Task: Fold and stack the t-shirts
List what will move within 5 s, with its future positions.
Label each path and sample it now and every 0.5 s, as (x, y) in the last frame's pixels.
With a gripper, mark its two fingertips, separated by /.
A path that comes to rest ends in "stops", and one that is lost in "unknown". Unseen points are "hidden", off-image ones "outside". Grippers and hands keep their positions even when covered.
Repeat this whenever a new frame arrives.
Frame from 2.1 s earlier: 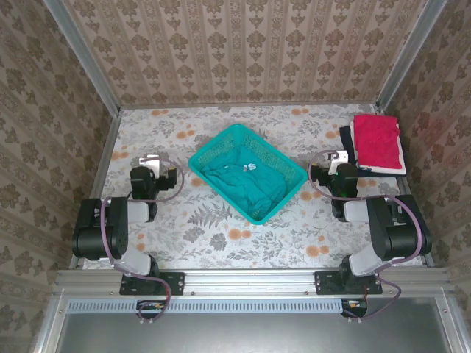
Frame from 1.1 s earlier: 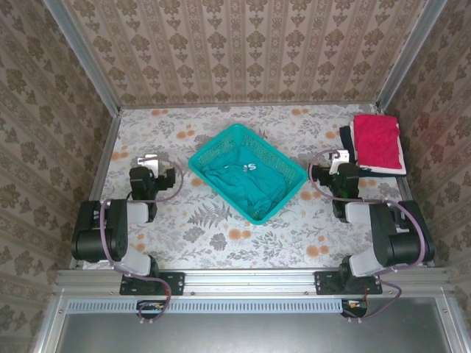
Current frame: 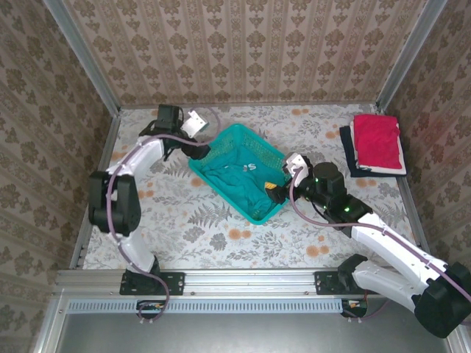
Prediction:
teal plastic basket: (247, 173) (247, 173) (244, 170) (238, 164) (222, 158) (163, 148) (132, 140) (120, 132) (119, 127) stops
teal t-shirt: (247, 178) (247, 178) (244, 176) (238, 170) (223, 164) (169, 154) (140, 146) (128, 138) (127, 132) stops
robot's left gripper: (190, 132)/(207, 148) (209, 143)/(214, 147) (210, 143)/(214, 146) (213, 145)/(215, 146) (178, 157)/(181, 156) (128, 174)/(129, 171) (115, 179)/(115, 176) (111, 169)/(111, 165) (112, 161)/(112, 158) (109, 176)/(112, 150) (95, 138)/(113, 118)
robot's right gripper: (267, 183)/(287, 163) (269, 183)/(290, 164) (270, 185)/(291, 165) (271, 184)/(292, 165) (260, 174)/(281, 157) (223, 184)/(236, 160) (194, 187)/(207, 163) stops

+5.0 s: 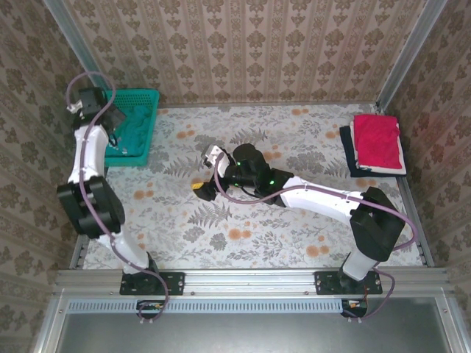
teal t-shirt: (127, 132) (127, 132) (127, 129) (128, 108) (170, 106) (220, 157) (229, 178) (229, 178) (236, 168) (256, 151) (279, 143)
robot's left gripper: (95, 137)/(114, 118) (113, 142)/(135, 134) (128, 137)/(129, 137) (104, 70)/(104, 70) (144, 45)/(145, 45) (160, 145)/(188, 140) (191, 196)/(214, 188) (205, 198)/(213, 193) (203, 174)/(203, 174) (205, 113)/(205, 113) (212, 104)/(212, 104)
robot's right gripper: (193, 184)/(206, 160) (199, 187)/(212, 163) (201, 188)/(214, 164) (201, 188)/(214, 164) (205, 192)/(218, 168) (233, 183)/(252, 164) (255, 175)/(279, 175) (262, 172)/(274, 176) (270, 148)/(270, 148) (310, 96)/(310, 96) (349, 81)/(349, 81)

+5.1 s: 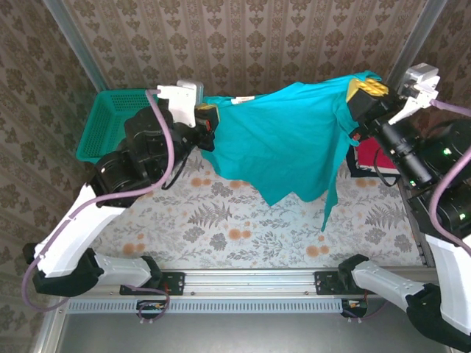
teal t-shirt: (283, 142) (272, 148) (246, 161) (244, 162) (243, 163) (244, 165) (251, 165) (258, 163) (258, 163) (256, 163) (250, 163)
robot's left gripper: (213, 106)/(214, 106) (201, 98)/(202, 98) (197, 117)/(197, 117) (177, 123)/(201, 119) (180, 144)/(195, 140) (178, 161)/(192, 156) (173, 167)/(187, 160) (183, 167)/(191, 162) (191, 158)/(194, 156) (189, 163)/(189, 163) (171, 185)/(171, 185)
robot's right gripper: (356, 80)/(356, 80) (341, 81)/(341, 81) (292, 101)/(292, 101) (271, 98)/(294, 101) (260, 179)/(279, 180) (284, 189)/(284, 189) (319, 145)/(326, 147) (286, 162)/(304, 165) (278, 177)/(296, 180) (285, 182)/(298, 185) (294, 166)/(305, 171)

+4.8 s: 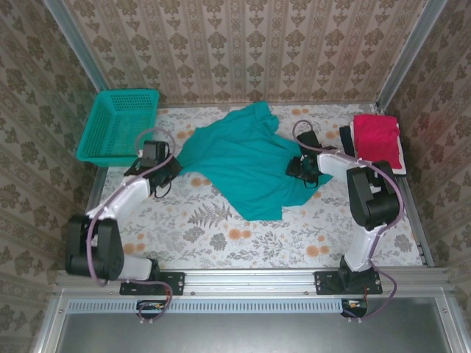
teal t-shirt: (254, 162) (245, 164) (245, 158) (246, 158) (247, 158) (247, 158) (247, 158) (247, 158) (247, 152) (248, 142) (250, 140)
robot's left gripper: (175, 169)/(175, 168) (170, 209)/(186, 193) (160, 195)/(180, 182) (178, 186)/(190, 180) (182, 191)/(184, 190) (182, 190)/(182, 190) (183, 190)/(184, 190) (185, 190)/(185, 190) (179, 171)/(179, 171) (132, 109)/(133, 108) (118, 62)/(118, 62)
robot's right gripper: (292, 173)/(303, 177) (293, 158)/(304, 163) (297, 134)/(308, 140) (303, 135)/(316, 142) (310, 154)/(322, 161) (315, 184)/(323, 190) (308, 179)/(316, 183) (313, 184)/(315, 184) (320, 161)/(320, 161) (365, 96)/(365, 96) (367, 66)/(367, 66)

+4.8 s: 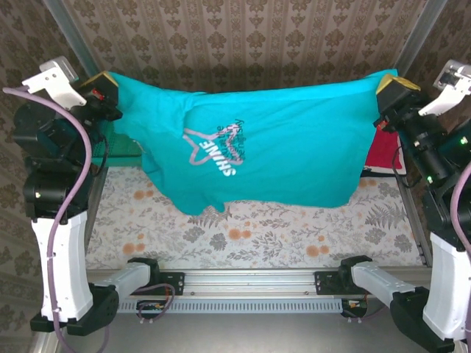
teal t-shirt: (250, 140) (249, 141) (248, 142) (247, 144) (247, 153) (248, 162) (249, 167) (249, 160) stops
robot's left gripper: (108, 74)/(108, 74) (138, 62)/(138, 62) (118, 33)/(118, 33) (170, 189)/(170, 188) (155, 204)/(175, 188) (179, 177)/(198, 165) (181, 164)/(198, 150) (179, 157)/(196, 144) (168, 196)/(189, 183) (158, 212)/(176, 195) (163, 213)/(180, 196)
robot's right gripper: (387, 76)/(387, 76) (340, 63)/(340, 63) (363, 41)/(363, 41) (329, 190)/(330, 190) (320, 191)/(341, 203) (288, 177)/(309, 184) (287, 159)/(306, 168) (286, 151)/(305, 160) (248, 189)/(267, 189) (213, 217)/(218, 215) (225, 218)/(225, 218)

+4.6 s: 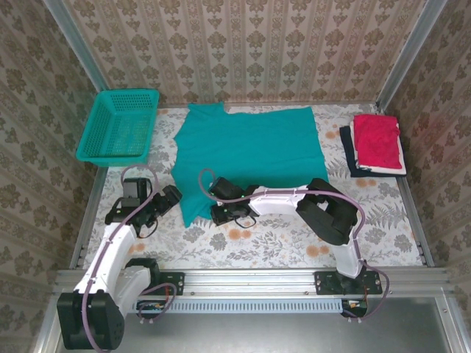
teal t-shirt: (249, 158) (249, 159) (249, 160) (249, 160) (249, 160) (249, 160) (249, 160) (249, 160) (249, 160) (250, 165) (251, 169)
robot's left gripper: (158, 212)/(176, 196) (165, 214)/(182, 197) (180, 218)/(188, 208) (185, 219)/(191, 212) (188, 221)/(193, 215) (189, 222)/(194, 216) (193, 220)/(193, 220) (190, 218)/(190, 218) (190, 218)/(190, 218) (189, 218)/(190, 218) (184, 215)/(184, 214)
robot's right gripper: (215, 217)/(217, 216) (225, 218)/(226, 218) (222, 212)/(235, 208) (232, 208)/(246, 205) (239, 205)/(253, 204) (241, 200)/(255, 199) (251, 194)/(265, 195) (322, 195)/(334, 203) (331, 198)/(337, 203) (334, 197)/(334, 197) (340, 198)/(340, 198)

